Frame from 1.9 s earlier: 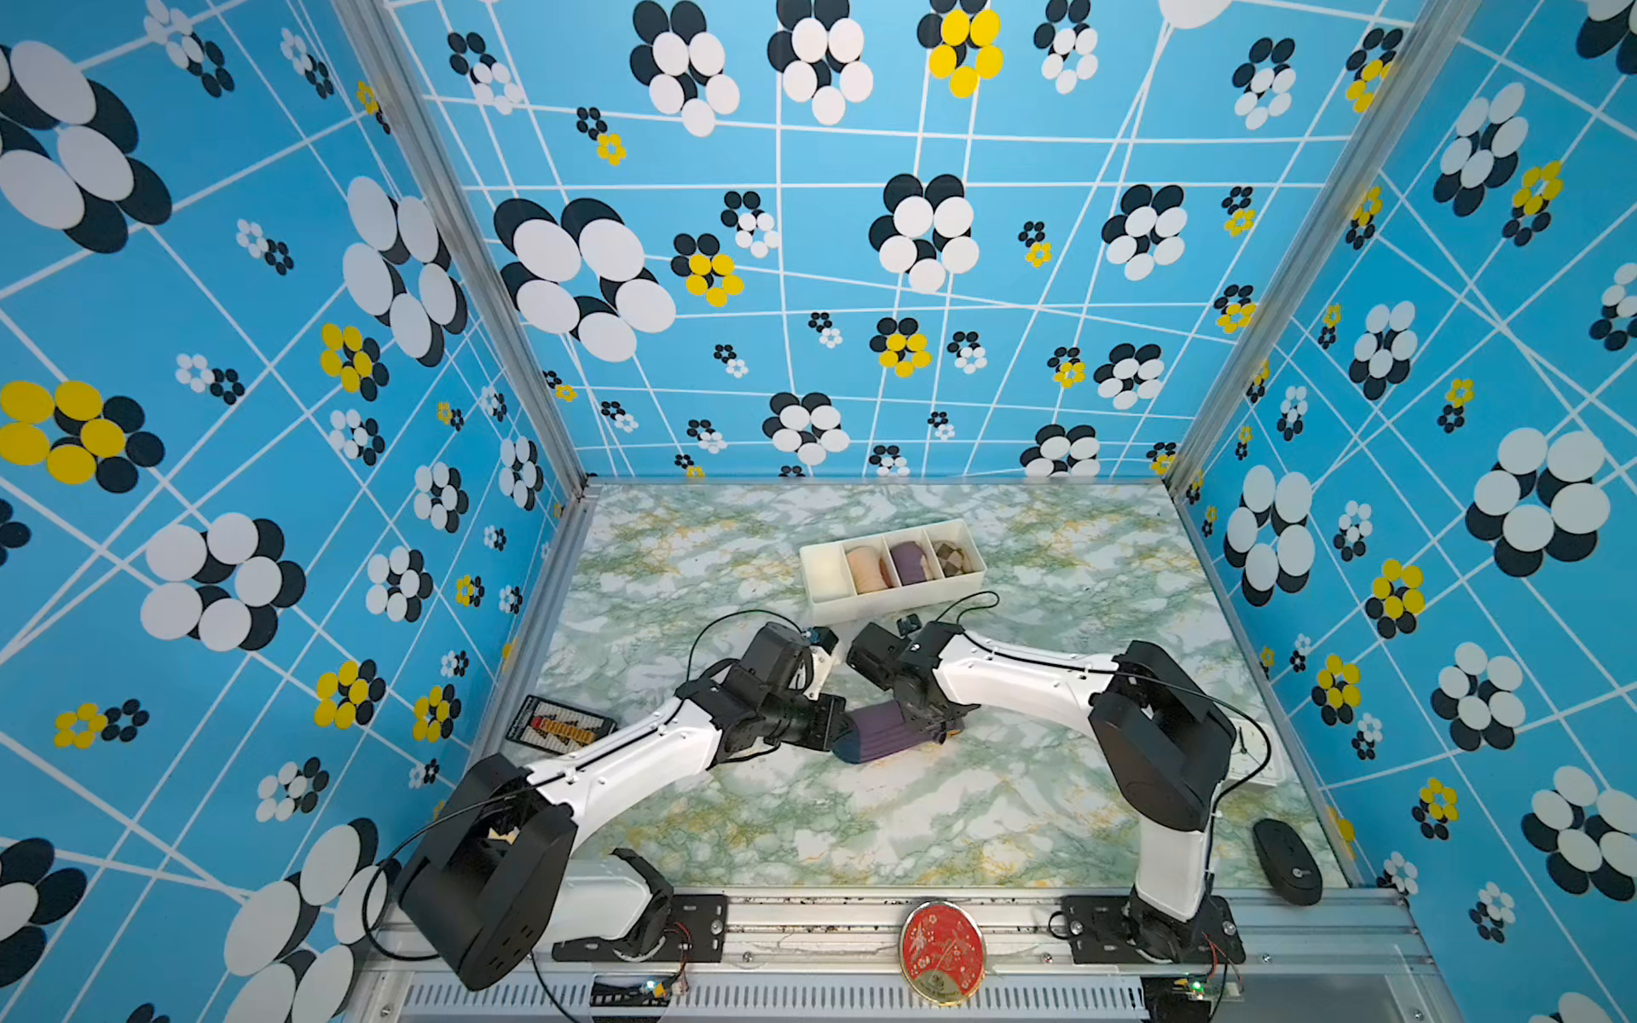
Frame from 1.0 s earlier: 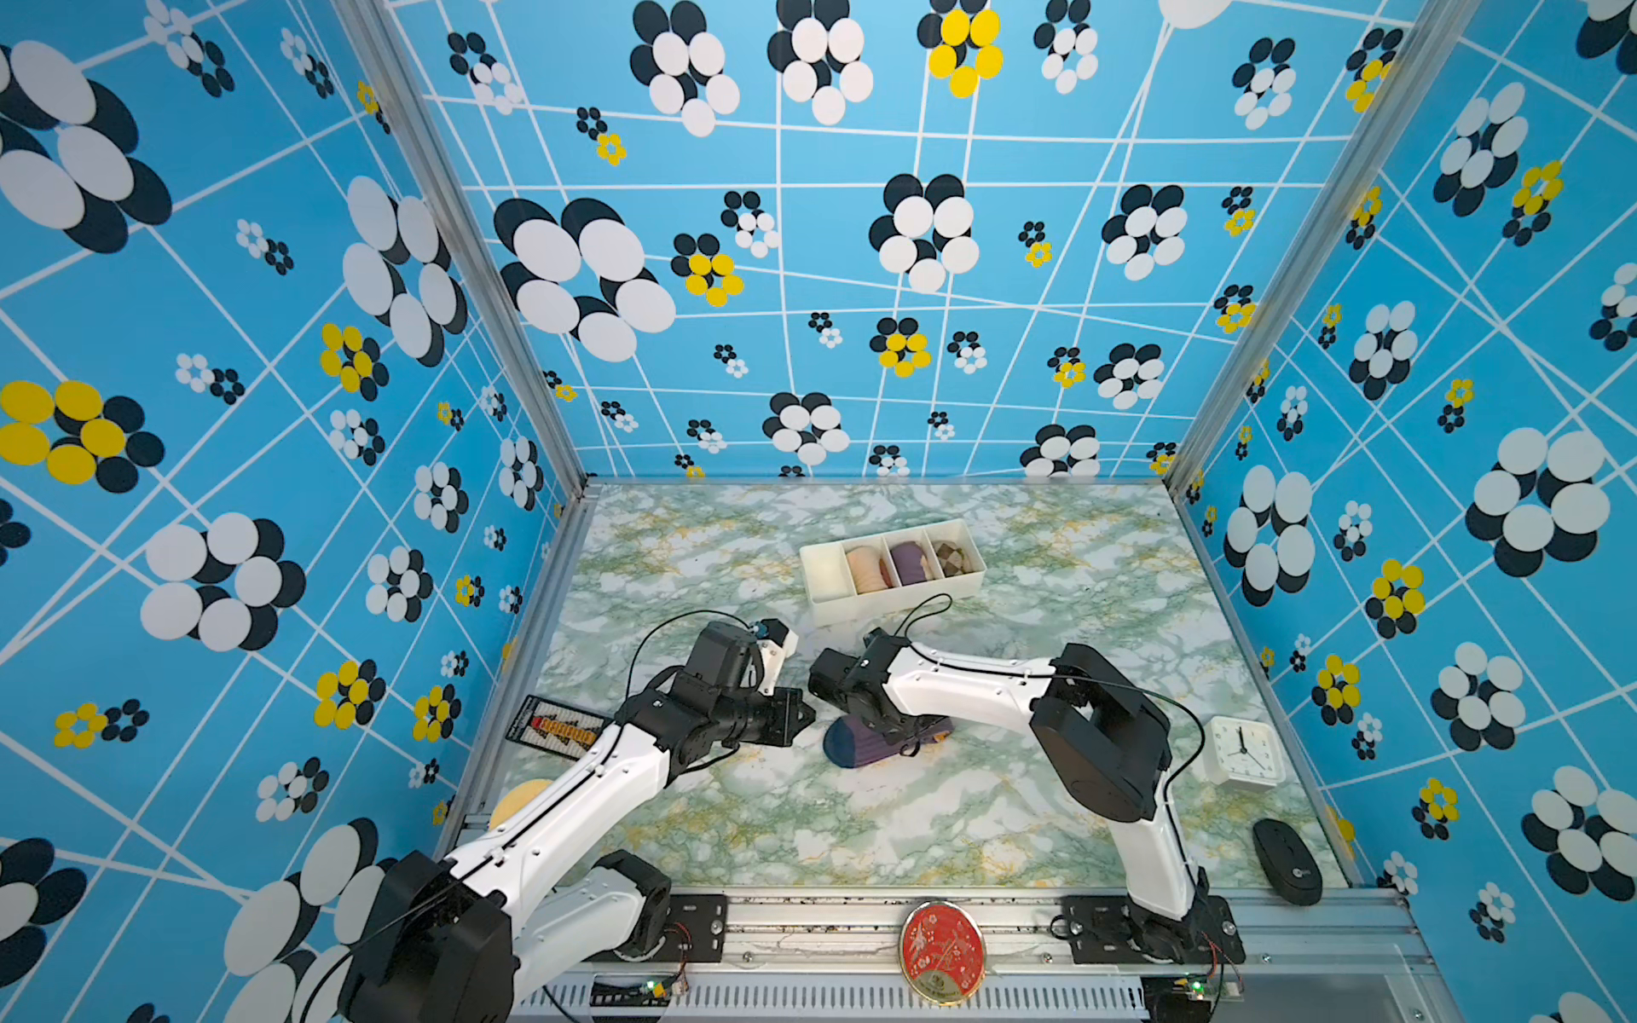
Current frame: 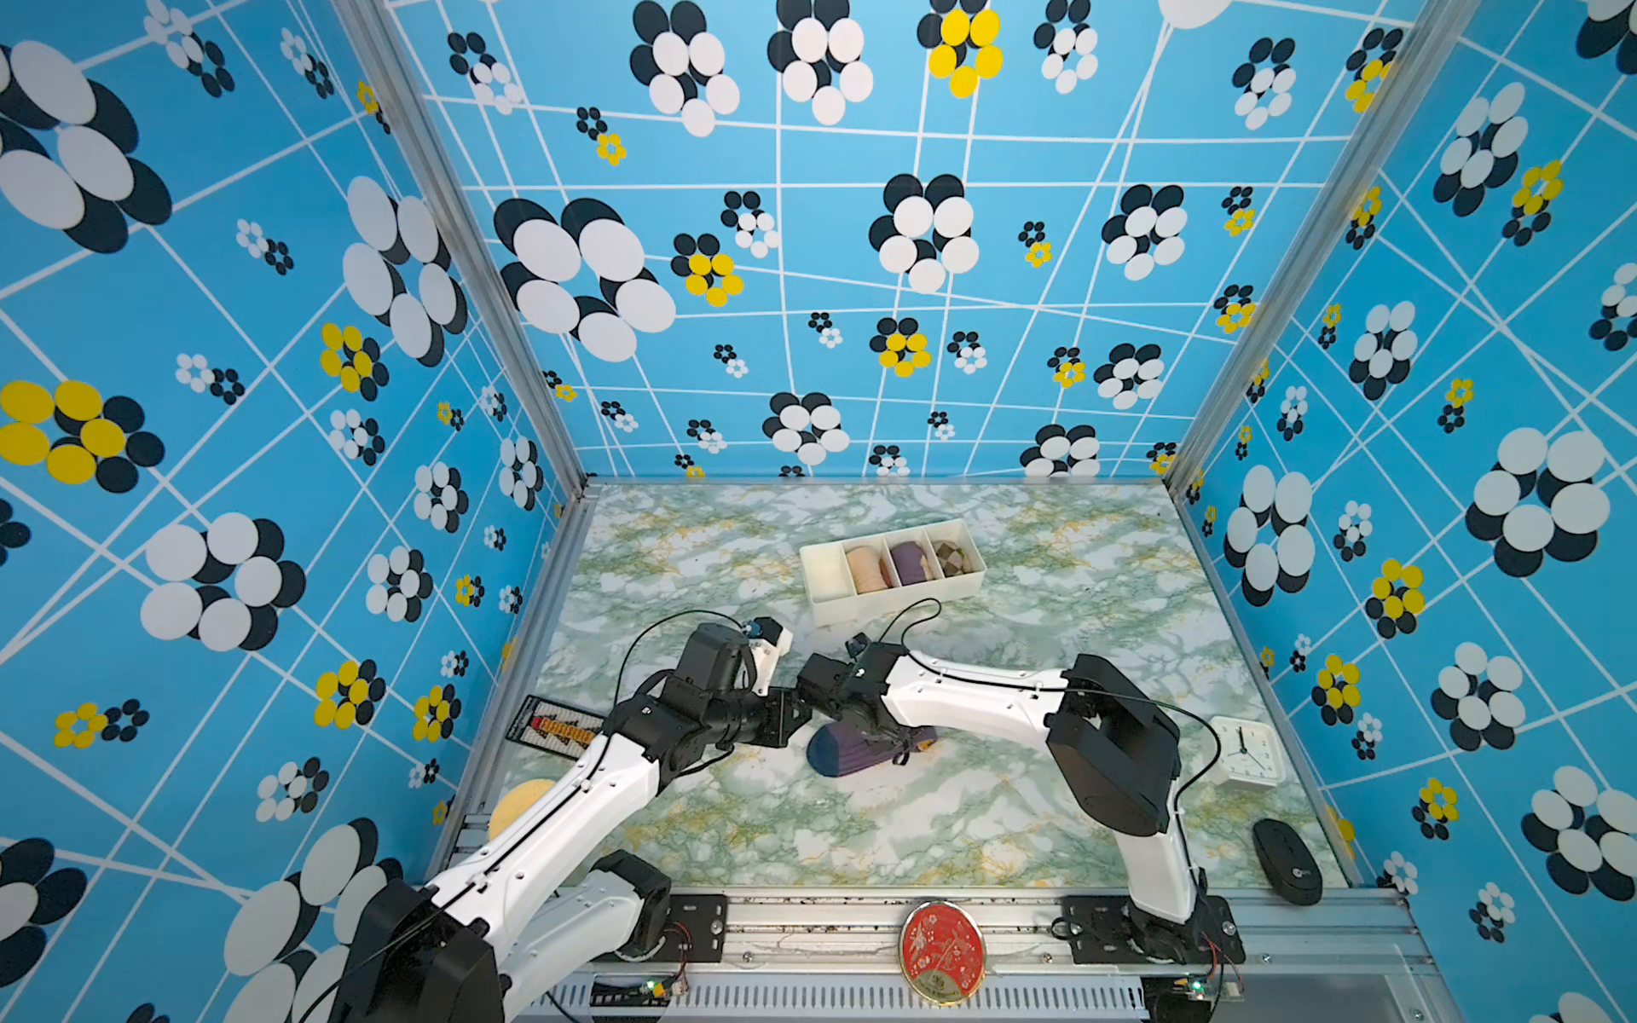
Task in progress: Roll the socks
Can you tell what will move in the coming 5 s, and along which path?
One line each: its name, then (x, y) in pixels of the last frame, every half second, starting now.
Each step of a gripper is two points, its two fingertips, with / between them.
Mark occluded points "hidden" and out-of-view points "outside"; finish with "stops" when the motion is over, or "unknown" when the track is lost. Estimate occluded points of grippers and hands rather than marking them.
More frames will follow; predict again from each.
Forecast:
purple sock with blue toe: (867, 744) (858, 747) (849, 749) (839, 752) (831, 756) (818, 765) (812, 776) (816, 780) (821, 778) (830, 765) (840, 752)
robot's left gripper: (810, 714)/(810, 714) (809, 713)/(809, 713) (807, 710)/(807, 710) (780, 674)/(780, 674) (749, 661)/(749, 661) (748, 660)/(748, 660) (747, 660)/(748, 660) (747, 660)/(748, 660) (748, 661)/(749, 661) (785, 685)/(785, 685) (824, 727)/(824, 727)
robot's right gripper: (900, 720)/(921, 707) (894, 722)/(915, 708) (884, 726)/(905, 713) (868, 725)/(887, 712) (873, 723)/(879, 718) (852, 728)/(857, 724) (834, 747)/(844, 737) (827, 759)/(842, 746) (823, 757)/(840, 750) (831, 750)/(839, 749) (847, 741)/(848, 741)

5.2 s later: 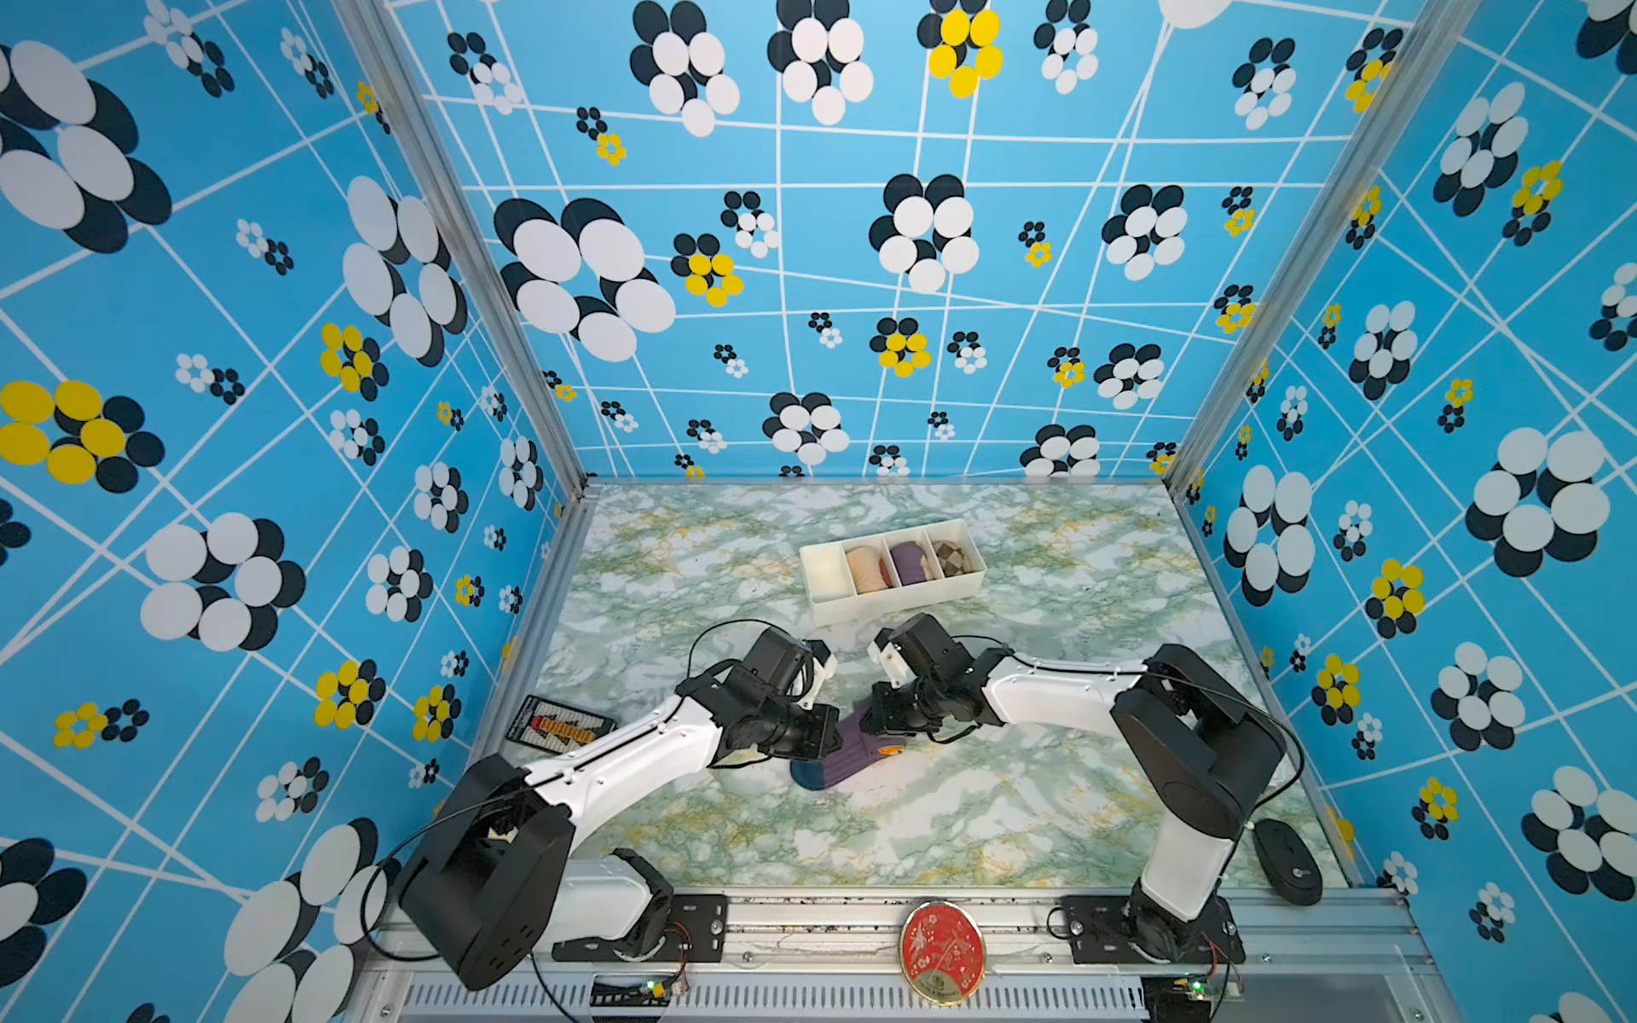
robot's left gripper: (841, 745)/(841, 745) (854, 738)/(854, 738) (850, 723)/(850, 723) (850, 721)/(850, 721) (882, 694)/(882, 694) (882, 694)/(882, 694) (882, 694)/(882, 694) (890, 704)/(890, 704) (922, 712)/(922, 712) (909, 721)/(909, 721) (902, 732)/(902, 732)
robot's right gripper: (863, 728)/(864, 728) (878, 716)/(879, 716) (883, 716)/(884, 716) (882, 717)/(883, 717) (881, 724)/(881, 725) (885, 729)/(888, 729) (881, 720)/(886, 720) (923, 718)/(929, 718) (945, 723)/(951, 723) stops

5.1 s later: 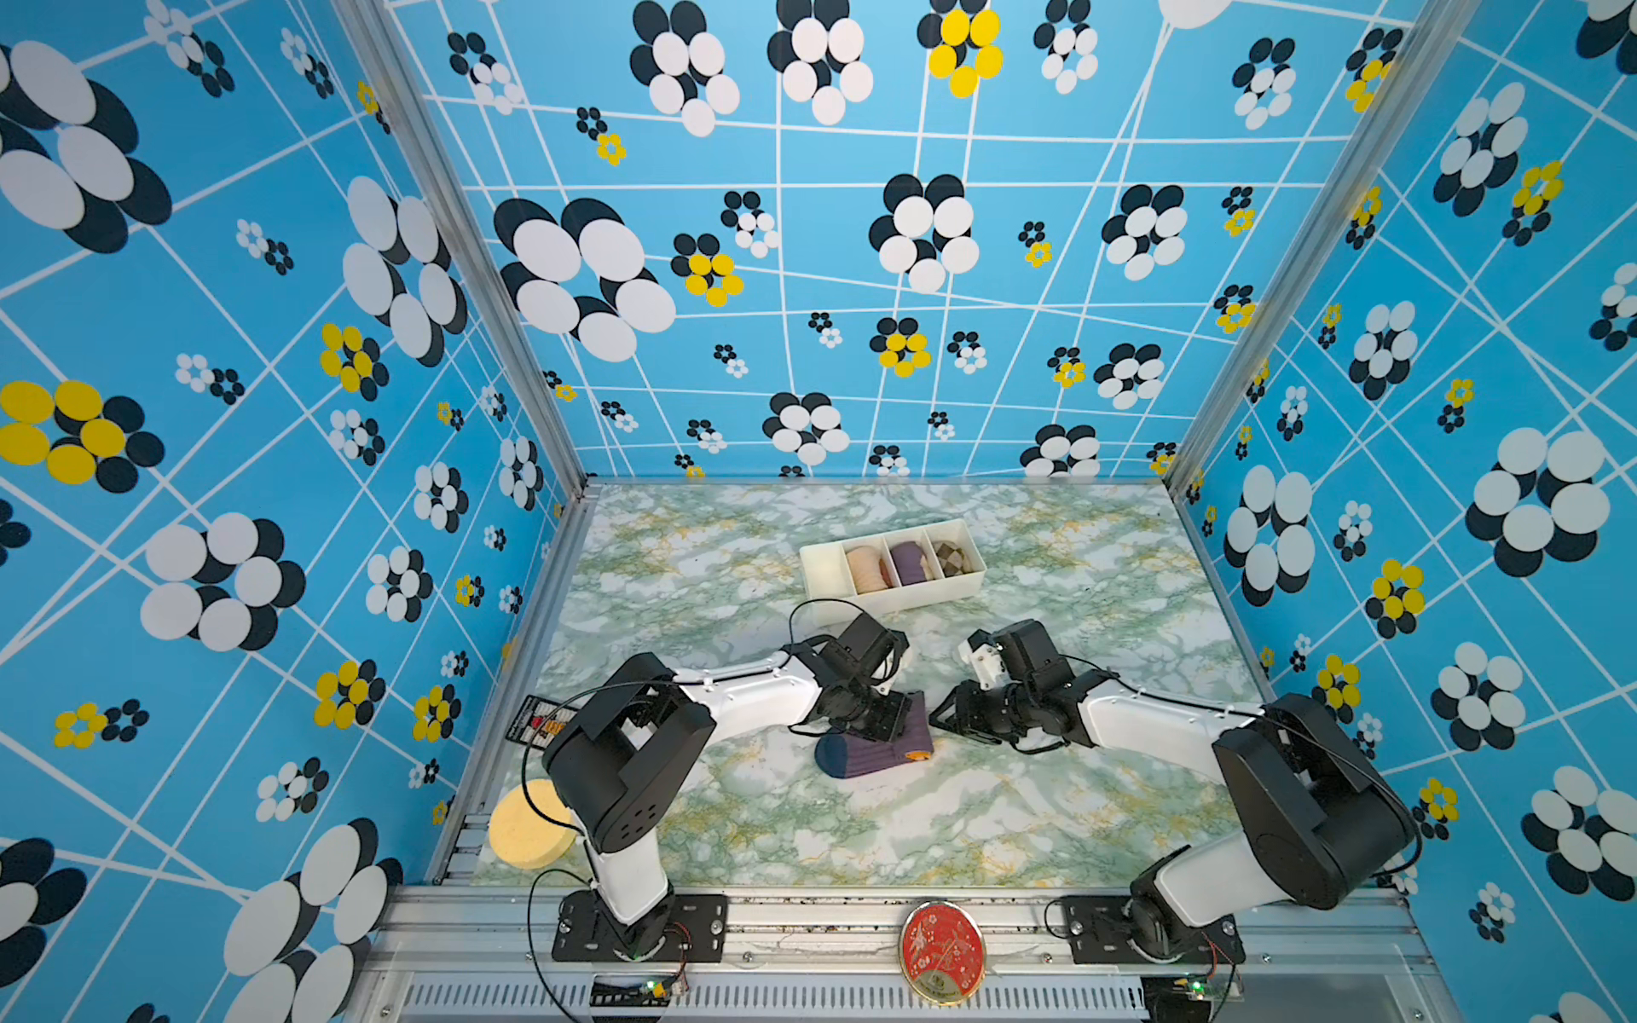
purple sock with blue toe: (875, 737) (875, 738) (880, 737) (880, 737) (884, 737) (887, 737) (888, 737) (891, 738) (898, 741) (911, 731) (919, 721)

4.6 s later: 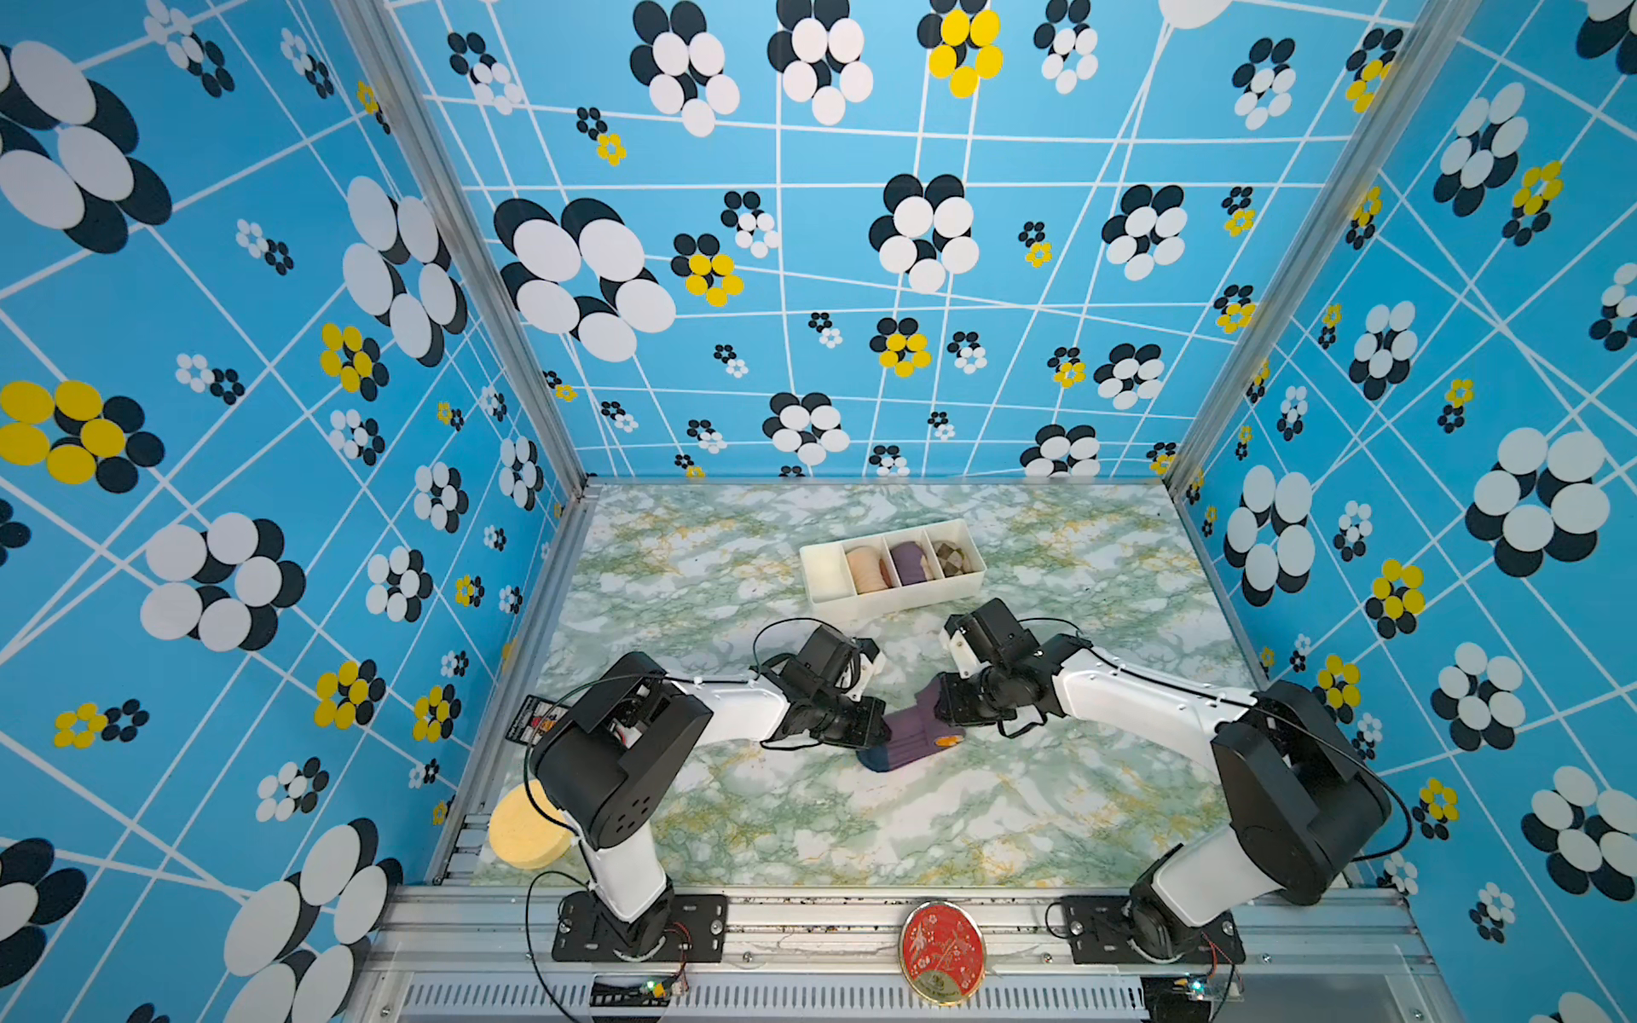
purple sock with blue toe: (913, 729) (921, 719) (926, 716) (932, 722) (929, 731) (923, 739) (911, 752) (904, 758) stops
robot's left gripper: (887, 739)/(887, 739) (902, 717)/(902, 717) (887, 709)/(887, 709) (846, 672)/(846, 672) (812, 682)/(812, 682) (809, 682)/(809, 682) (808, 688)/(808, 688) stops
robot's right gripper: (938, 712)/(946, 712) (947, 698)/(956, 696) (948, 697)/(957, 693) (943, 704)/(951, 698) (932, 714)/(944, 706) (922, 725)/(939, 713) (910, 737)/(933, 721) (899, 745)/(922, 728) (884, 743)/(909, 727) (875, 750)/(899, 734) (873, 760)/(896, 748)

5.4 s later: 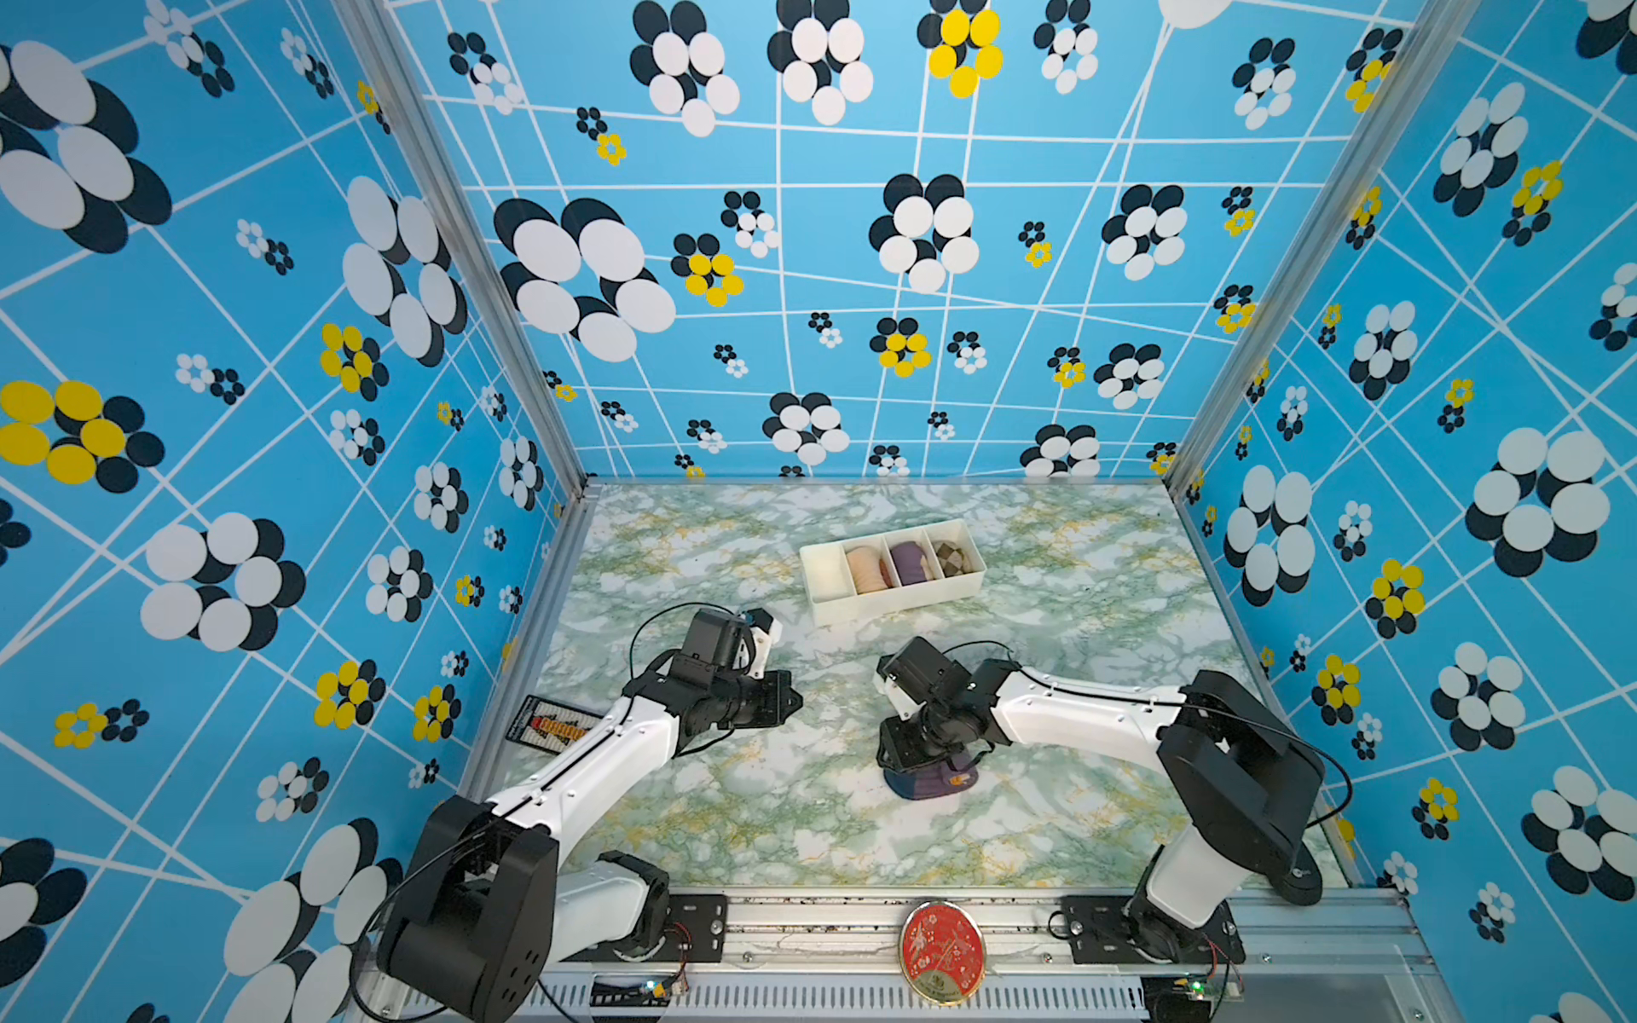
robot's left gripper: (801, 702)/(801, 702) (807, 710)/(807, 710) (900, 714)/(900, 714) (963, 743)/(963, 743) (1016, 739)/(1016, 739) (993, 754)/(993, 754) (981, 751)/(981, 751) (969, 753)/(969, 753) (952, 759)/(952, 759) stops
robot's right gripper: (879, 762)/(898, 756) (866, 733)/(884, 726) (1013, 679)/(1024, 681) (1028, 732)/(1035, 734) (1024, 742)/(1031, 744) (1016, 737)/(1023, 739) (1002, 741)/(1008, 743) (993, 744)/(999, 746) (978, 739)/(984, 741) (958, 745)/(973, 749) (957, 744)/(958, 744)

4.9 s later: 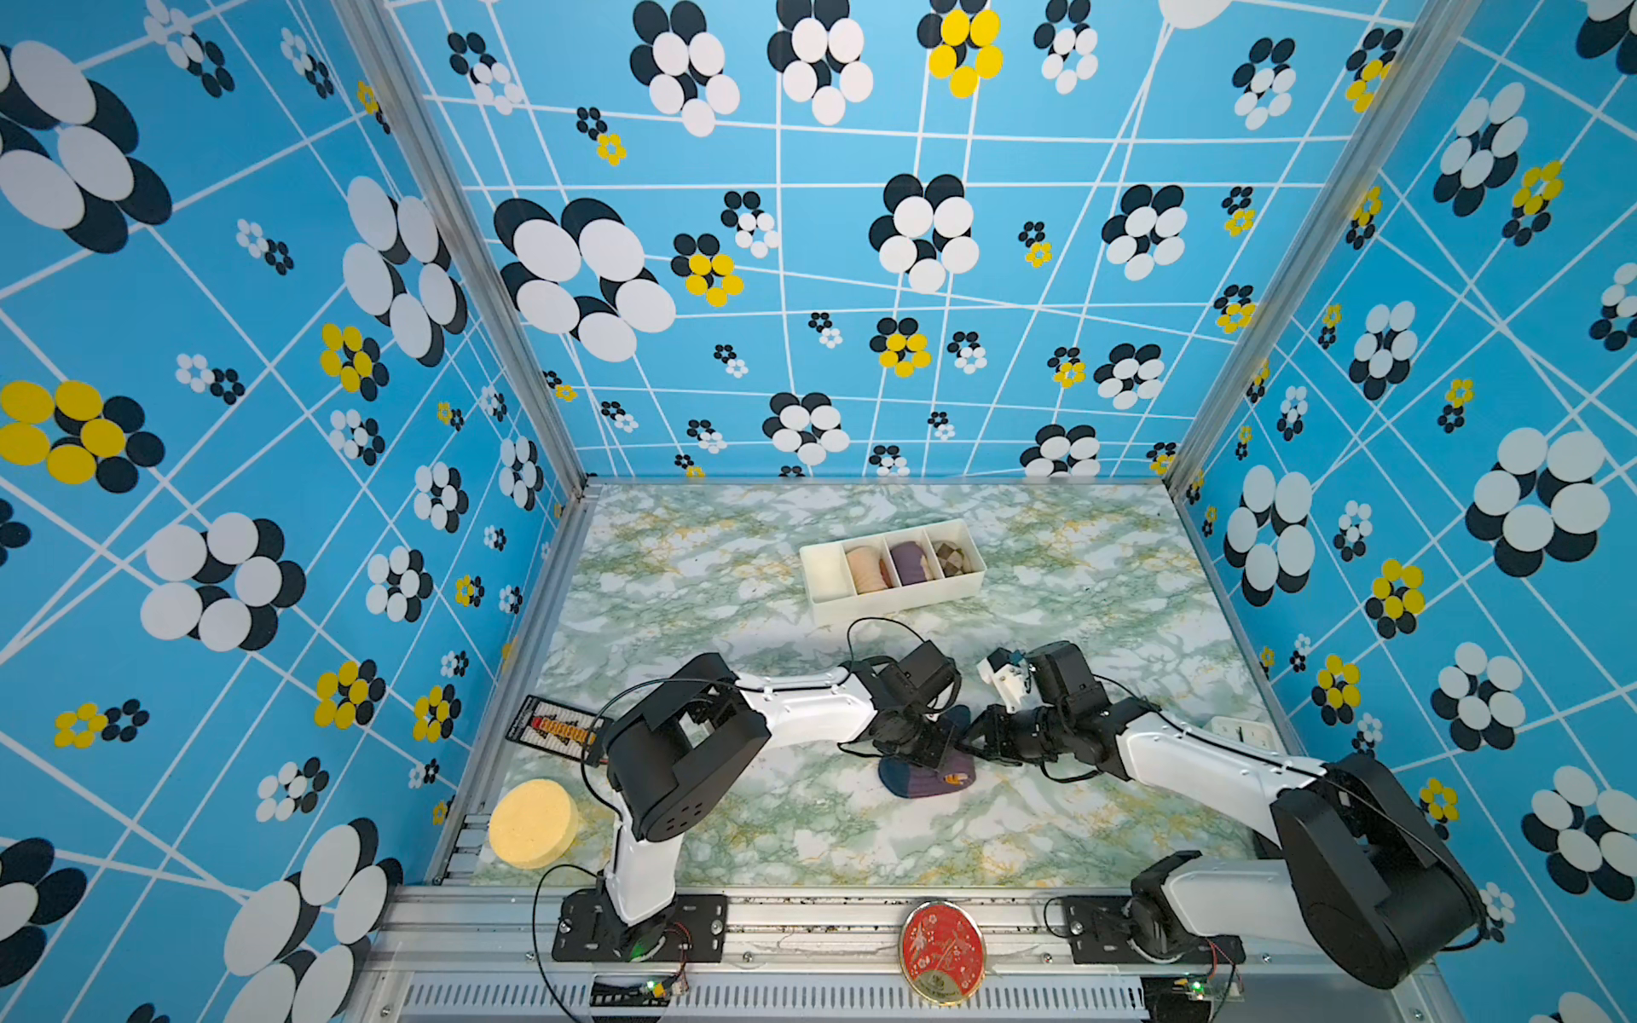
robot's left gripper: (943, 759)/(943, 759) (931, 752)/(931, 752) (933, 741)/(933, 741) (943, 750)/(943, 750) (933, 764)/(933, 764) (927, 769)/(927, 769) (924, 772)/(924, 772) (919, 762)/(919, 762) (913, 729)/(913, 729) (920, 718)/(920, 718) (946, 716)/(946, 716)
robot's right gripper: (955, 745)/(959, 746) (963, 746)/(965, 747) (950, 746)/(952, 746) (939, 746)/(941, 746) (935, 746)/(946, 746) (944, 725)/(963, 726) (960, 736)/(978, 738) (961, 732)/(975, 733) (959, 737)/(971, 738) (948, 732)/(959, 733) (992, 714)/(1005, 716)

